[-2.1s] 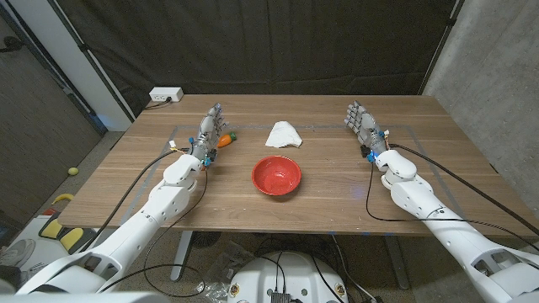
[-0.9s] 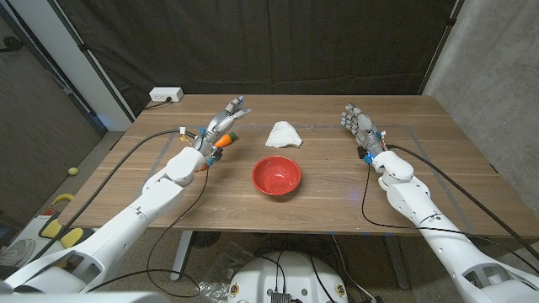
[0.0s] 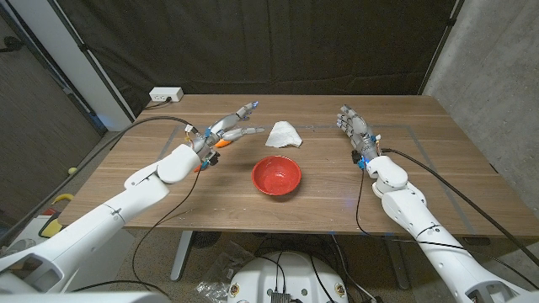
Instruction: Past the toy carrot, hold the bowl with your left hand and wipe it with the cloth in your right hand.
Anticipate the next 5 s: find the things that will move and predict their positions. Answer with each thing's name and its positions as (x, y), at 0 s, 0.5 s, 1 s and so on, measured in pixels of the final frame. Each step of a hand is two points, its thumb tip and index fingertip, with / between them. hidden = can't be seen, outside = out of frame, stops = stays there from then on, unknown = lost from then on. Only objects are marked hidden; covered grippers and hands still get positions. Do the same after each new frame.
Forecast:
left robot hand: (264, 130)/(258, 103) (273, 146)/(273, 110) (273, 158)/(282, 120) (270, 172)/(286, 131) (264, 185)/(286, 148) (256, 195)/(283, 163) (250, 198)/(278, 173) (247, 194)/(271, 181) (251, 191)/(268, 187) (254, 188)/(268, 187) (256, 187)/(265, 184)

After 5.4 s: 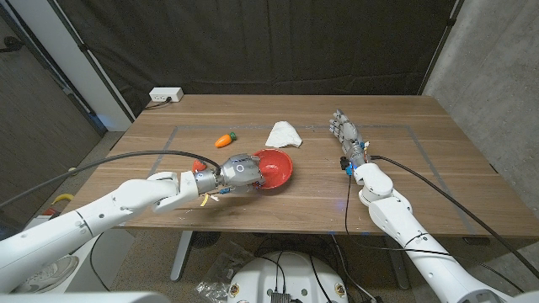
red bowl: (269, 168) (267, 157) (264, 143) (263, 135) (263, 135) (263, 141) (263, 146) (263, 150) stops
left robot hand: (257, 187)/(263, 183) (258, 177)/(263, 170) (258, 164)/(262, 157) (261, 155)/(262, 146) (263, 153)/(264, 143) (264, 156)/(265, 145) (264, 159)/(266, 147) (263, 163)/(264, 151) stops
right robot hand: (334, 126)/(337, 109) (332, 126)/(334, 110) (328, 125)/(328, 110) (322, 125)/(317, 112) (307, 125)/(305, 113) (288, 124)/(292, 113) (275, 124)/(284, 114) (272, 127)/(281, 115) (271, 130)/(281, 119) (273, 133)/(282, 124) (276, 134)/(283, 128)

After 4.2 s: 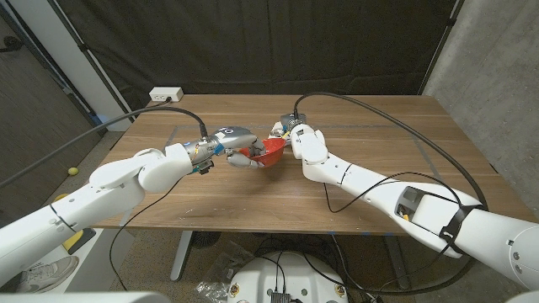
red bowl: (263, 152) (261, 151) (260, 150) (261, 148) (262, 147) (263, 146) (263, 145) (263, 145) (261, 143) (258, 138) (255, 132)
white cloth: (284, 136) (284, 136) (284, 135) (284, 135) (285, 135) (285, 134) (286, 133) (287, 133) (289, 130) (290, 124) (290, 117)
left robot hand: (263, 165)/(263, 152) (262, 163)/(262, 151) (262, 161)/(262, 150) (263, 160)/(263, 149) (263, 159)/(263, 148) (264, 159)/(264, 147) (264, 158)/(264, 146) (263, 158)/(263, 146) (261, 156)/(262, 144) (258, 151)/(259, 140) (255, 146)/(255, 135)
right robot hand: (272, 132)/(281, 122) (274, 133)/(282, 126) (277, 134)/(283, 129) (278, 133)/(284, 130) (280, 133)/(284, 131) (281, 132)/(285, 131) (281, 130)/(286, 130) (281, 129)/(285, 129) (285, 128)/(289, 126) (289, 123)/(293, 120) (291, 118)/(296, 114)

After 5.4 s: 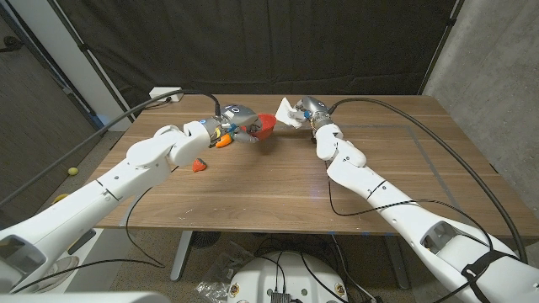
red bowl: (257, 127) (263, 119) (264, 119) (265, 121) (266, 116) stops
white cloth: (289, 114) (291, 113) (293, 112) (296, 111) (297, 109) (297, 107) (298, 105) (298, 103) (295, 102) stops
left robot hand: (258, 140)/(257, 129) (264, 132)/(263, 121) (267, 132)/(265, 121) (268, 134)/(266, 123) (270, 130)/(266, 119) (272, 123)/(267, 113) stops
right robot hand: (291, 114)/(296, 109) (288, 114)/(297, 109) (291, 113)/(299, 110) (295, 111)/(302, 112) (296, 109)/(302, 111) (296, 108)/(302, 109) (296, 105)/(303, 106) (296, 102)/(303, 104) (292, 101)/(300, 103) stops

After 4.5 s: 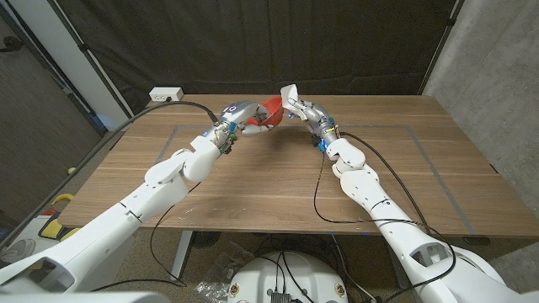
red bowl: (265, 113) (267, 113) (268, 113) (270, 118) (272, 126) (271, 133) (268, 139) (265, 140) (263, 140) (263, 142) (270, 146)
white cloth: (292, 101) (293, 104) (294, 107) (299, 106) (305, 105) (309, 108) (314, 112) (321, 116) (325, 123) (327, 130) (329, 135)
left robot hand: (272, 127)/(266, 116) (274, 127)/(268, 116) (276, 127)/(269, 117) (276, 132)/(270, 122) (275, 140)/(271, 130) (272, 148)/(271, 138) (268, 154)/(269, 143) (265, 155)/(266, 145) (262, 156)/(265, 146) stops
right robot hand: (289, 100)/(296, 102) (290, 104)/(298, 105) (291, 108)/(299, 107) (297, 107)/(307, 106) (305, 105)/(315, 103) (309, 108)/(320, 105) (315, 112)/(324, 108) (322, 117)/(329, 112) (326, 124)/(332, 119) (328, 131)/(334, 126) (329, 136)/(336, 128)

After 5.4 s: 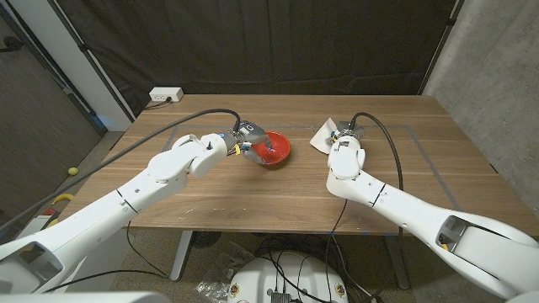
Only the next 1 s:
left robot hand: (264, 162)/(271, 148) (269, 159)/(274, 144) (269, 138)/(276, 127)
right robot hand: (326, 140)/(338, 127) (319, 135)/(334, 129) (314, 127)/(330, 125)

